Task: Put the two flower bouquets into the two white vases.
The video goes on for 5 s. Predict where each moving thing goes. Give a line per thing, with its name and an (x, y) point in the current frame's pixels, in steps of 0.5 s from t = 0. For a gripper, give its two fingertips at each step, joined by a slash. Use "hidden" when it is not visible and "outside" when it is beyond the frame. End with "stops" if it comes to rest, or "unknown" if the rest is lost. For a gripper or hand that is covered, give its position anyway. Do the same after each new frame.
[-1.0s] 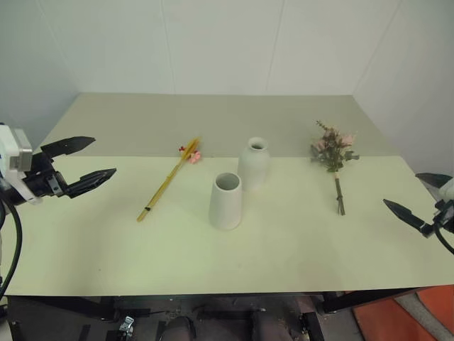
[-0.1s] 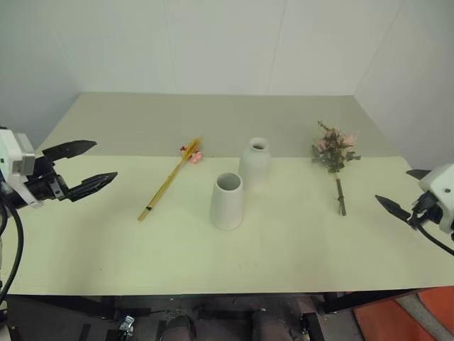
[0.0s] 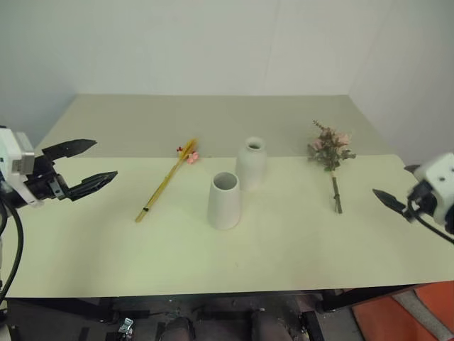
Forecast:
pink rose bouquet with greenery: (331, 156) (329, 154) (325, 154) (335, 116) (335, 55) (297, 24) (283, 40) (277, 58) (275, 89) (271, 98) (273, 98)
left gripper: (97, 142)/(118, 172) (132, 141)/(146, 173) (151, 151)/(163, 184) (149, 154)/(162, 186) (146, 151)/(160, 183) (146, 150)/(161, 181) (137, 151)/(152, 182) (129, 151)/(146, 182) (137, 164)/(152, 176) (153, 178)/(166, 171) (165, 178)/(177, 178)
right gripper: (404, 168)/(372, 189) (357, 155)/(337, 169) (337, 167)/(325, 173) (343, 138)/(336, 141) (332, 88)/(327, 91) (286, 67)/(281, 68) (271, 91)/(266, 91) (269, 103)/(257, 105) (302, 125)/(278, 135) (351, 140)/(324, 154) (386, 156)/(357, 173)

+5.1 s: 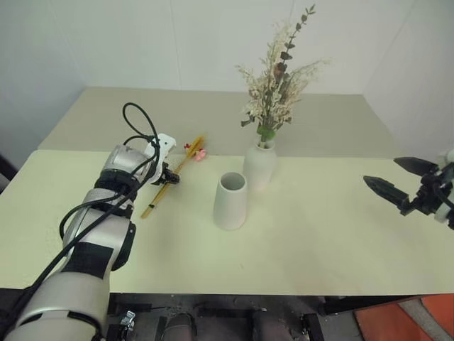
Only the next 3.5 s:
yellow dried grass bouquet: (178, 170) (152, 107) (139, 39) (194, 50) (229, 72) (251, 108) (253, 137) (254, 139)
left gripper: (167, 178)/(179, 180) (152, 116)/(157, 117) (149, 53)/(153, 51) (203, 72)/(208, 69) (235, 98)/(240, 98) (249, 127)/(251, 139) (201, 143)/(202, 166) (111, 151)/(118, 177)
right gripper: (393, 159)/(363, 177) (397, 179)/(373, 205) (398, 194)/(379, 225) (397, 198)/(376, 228) (394, 200)/(371, 229) (392, 202)/(369, 231) (391, 204)/(369, 233) (393, 203)/(373, 232)

